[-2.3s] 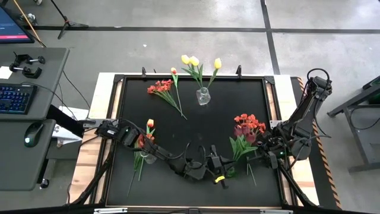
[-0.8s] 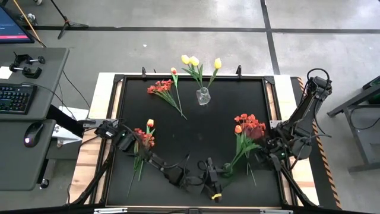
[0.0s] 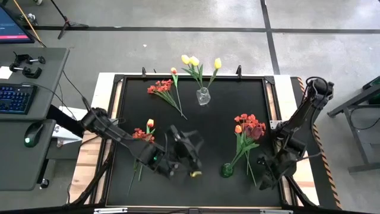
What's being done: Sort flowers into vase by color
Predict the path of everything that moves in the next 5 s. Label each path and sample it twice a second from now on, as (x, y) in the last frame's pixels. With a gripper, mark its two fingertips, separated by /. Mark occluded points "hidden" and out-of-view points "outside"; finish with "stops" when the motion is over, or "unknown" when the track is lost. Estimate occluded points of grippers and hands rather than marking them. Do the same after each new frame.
left gripper: (197, 131)/(204, 140) (204, 118)/(209, 123) (217, 106)/(218, 108) (213, 99)/(213, 101) (203, 107)/(203, 109) (193, 114)/(193, 116) (187, 118)/(187, 120) (184, 116)/(184, 118) (179, 114)/(179, 116) (174, 112)/(174, 113) (170, 108)/(170, 110)
right gripper: (259, 187)/(262, 189) (263, 152)/(264, 155) (255, 117)/(255, 119) (247, 113)/(247, 116) (248, 118)/(248, 120) (249, 123)/(249, 125) (247, 129)/(247, 131) (246, 134)/(246, 136) (250, 136)/(250, 138) (254, 138)/(255, 140) (258, 145)/(259, 147)

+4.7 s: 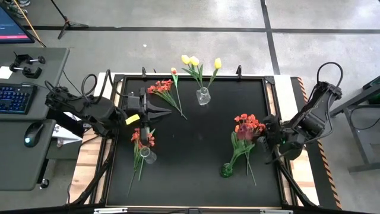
left gripper: (172, 111)/(172, 112) (168, 107)/(168, 109) (165, 104)/(165, 105) (162, 99)/(163, 101) (149, 88)/(150, 90) (145, 99)/(149, 101) (145, 116)/(152, 117) (144, 128)/(154, 128) (144, 129)/(153, 130) (148, 131)/(150, 131) (147, 124)/(149, 124)
right gripper: (256, 139)/(256, 141) (260, 149)/(261, 152) (264, 160)/(265, 162) (257, 108)/(256, 110) (226, 84)/(226, 86) (220, 79)/(220, 81) (222, 76)/(221, 78) (223, 74)/(223, 76) (223, 74)/(223, 76) (228, 66)/(223, 73) (229, 67)/(224, 74)

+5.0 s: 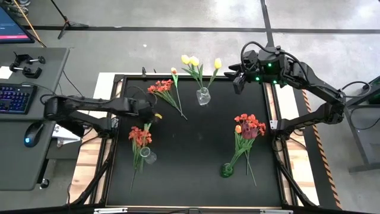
orange tulip: (145, 141) (151, 121) (156, 101) (160, 99) (159, 120) (156, 126) (152, 119) (145, 114) (133, 118) (121, 121) (124, 122)
left gripper: (147, 124)/(149, 124) (148, 104)/(149, 104) (148, 83)/(150, 85) (150, 81)/(151, 83) (152, 100)/(151, 103) (147, 106)/(147, 109) (138, 102)/(137, 105) (130, 99)/(129, 102) (124, 103)/(122, 106) (113, 103)/(112, 106) (120, 104)/(119, 107)
right gripper: (229, 67)/(224, 74) (229, 66)/(224, 73) (230, 66)/(225, 71) (231, 67)/(226, 72) (231, 72)/(226, 77) (231, 75)/(226, 81) stops

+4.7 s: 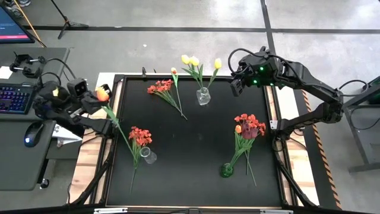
orange tulip: (116, 121) (130, 123) (141, 128) (149, 134) (148, 136) (146, 138) (144, 141) (140, 147) (141, 147) (145, 141) (145, 140)
left gripper: (108, 102)/(107, 105) (128, 105)/(128, 108) (141, 113)/(141, 115) (149, 120)/(149, 122) (147, 122)/(147, 125) (146, 127)/(146, 129) (142, 132)/(141, 135) (135, 143)/(133, 145) (134, 142)/(132, 145) (138, 132)/(135, 136) (137, 125)/(133, 133)

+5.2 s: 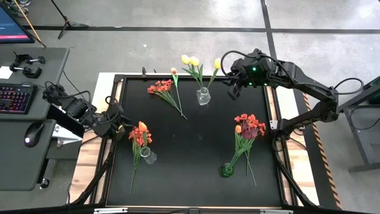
orange-yellow tulip: (176, 90) (176, 90) (176, 90) (176, 90) (176, 90) (176, 90) (176, 90) (176, 91) (176, 91) (173, 92) (166, 88)
left gripper: (137, 125)/(132, 133) (136, 125)/(132, 133) (136, 126)/(132, 133) (137, 126)/(133, 133) (140, 123)/(136, 130) (143, 114)/(140, 122) (158, 101)/(157, 111) (169, 97)/(170, 104) (172, 97)/(174, 100) (171, 97)/(173, 97) (163, 95)/(164, 96)
right gripper: (227, 74)/(222, 81) (227, 74)/(222, 81) (227, 74)/(222, 81) (228, 75)/(224, 81) (233, 79)/(229, 86) (240, 87)/(236, 92) (244, 102)/(242, 105) (243, 107)/(243, 111) (241, 107)/(242, 111) stops

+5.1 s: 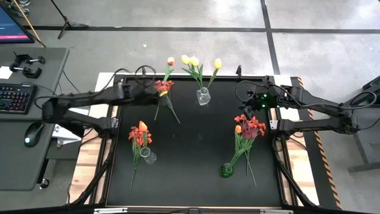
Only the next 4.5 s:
orange tulip: (145, 140) (145, 140) (149, 143) (149, 141) (149, 141) (149, 141) (149, 141) (149, 141) (151, 141) (153, 141)
orange-yellow tulip: (164, 87) (142, 77) (128, 81) (128, 113) (133, 123) (132, 119) (136, 121) (139, 121) (139, 118) (138, 116)
left gripper: (161, 95)/(163, 96) (144, 97)/(145, 100) (134, 103)/(135, 106) (132, 133)/(132, 135) (135, 139)/(135, 141) (135, 135)/(135, 137) (137, 135)/(138, 138) (141, 135)/(141, 138) (142, 133)/(142, 136) (141, 131)/(141, 134)

